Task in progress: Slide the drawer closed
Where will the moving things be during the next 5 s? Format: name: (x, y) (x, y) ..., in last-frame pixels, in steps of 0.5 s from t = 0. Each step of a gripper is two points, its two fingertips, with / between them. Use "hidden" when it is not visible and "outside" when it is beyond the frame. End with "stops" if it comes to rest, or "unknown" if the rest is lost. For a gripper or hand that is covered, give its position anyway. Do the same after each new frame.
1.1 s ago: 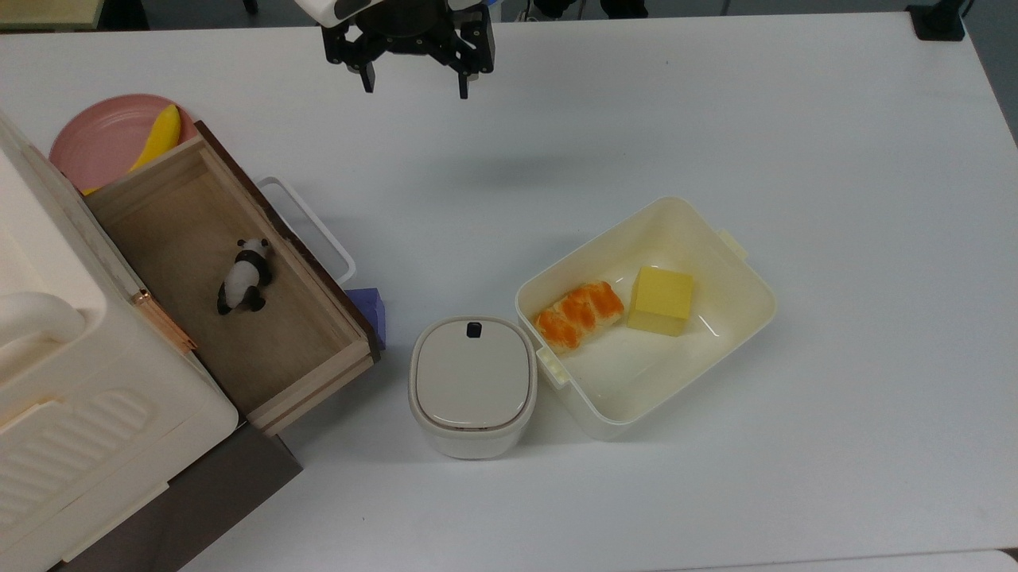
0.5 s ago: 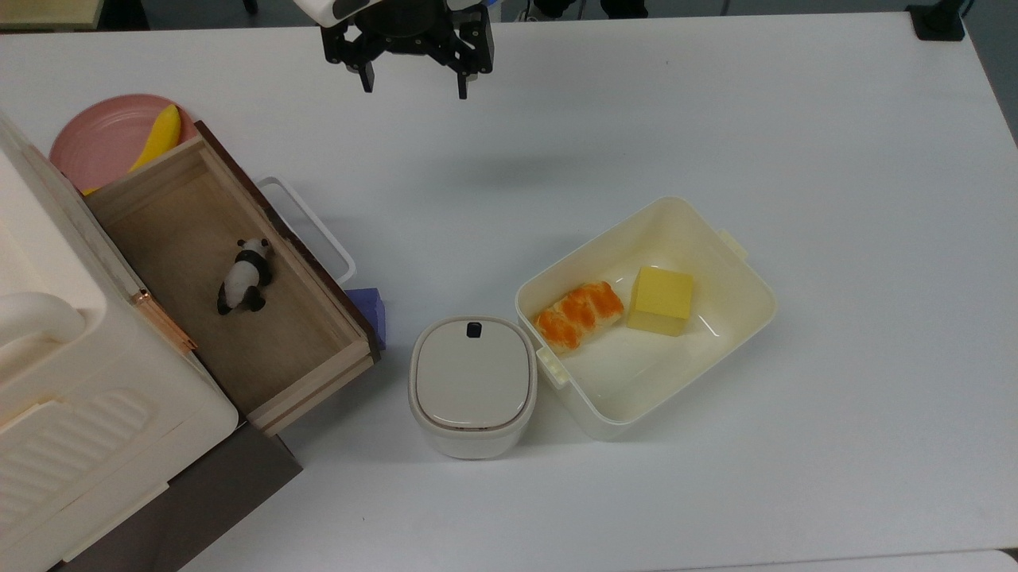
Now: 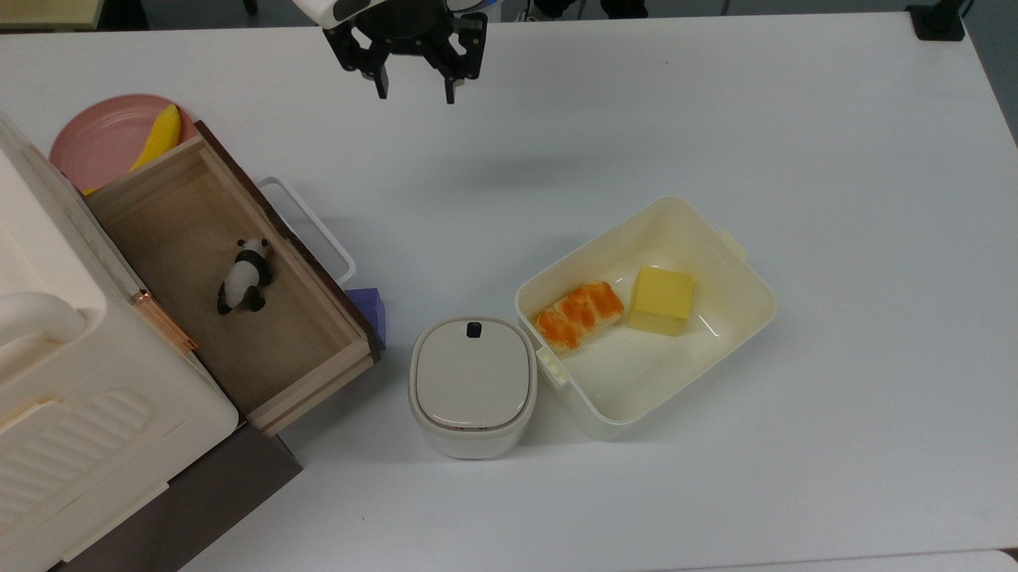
wooden drawer with white handle: (227, 278) (227, 278) (225, 280) (200, 294) (132, 334) (131, 334) (128, 336) (124, 340) (124, 340) (121, 342) (105, 354)
gripper: (385, 90)/(451, 94) (429, 120)/(430, 120) (383, 202)/(384, 202) (312, 251)/(312, 251) (203, 272)/(203, 272) (203, 279)/(203, 280) (164, 277)/(164, 278) (147, 284)/(147, 285) (248, 274)/(249, 275) (255, 294)/(255, 294) (223, 315)/(223, 315)

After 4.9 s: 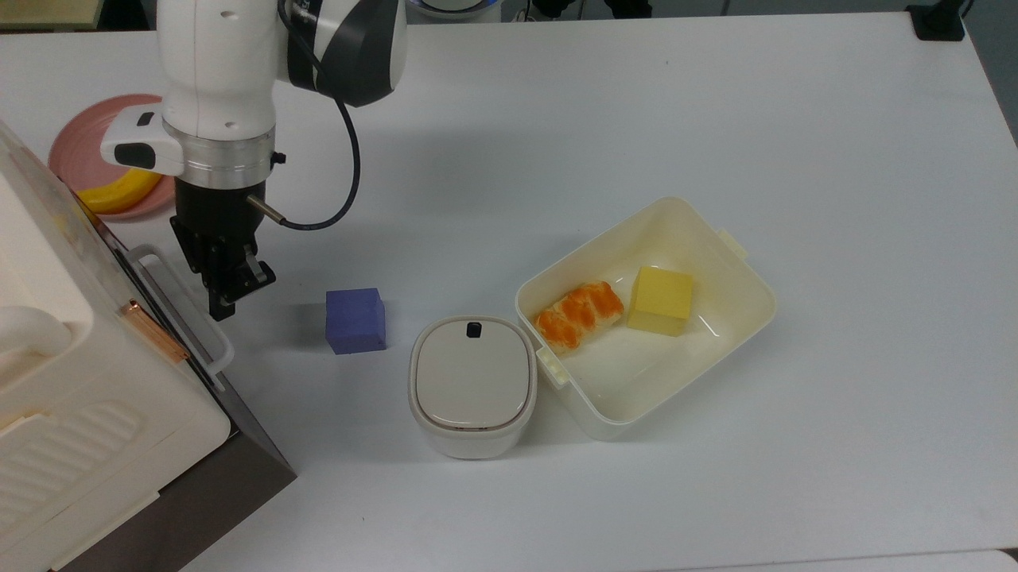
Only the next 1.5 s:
gripper: (223, 316)/(224, 316) (297, 250)/(300, 252) (352, 111)/(415, 117) unknown

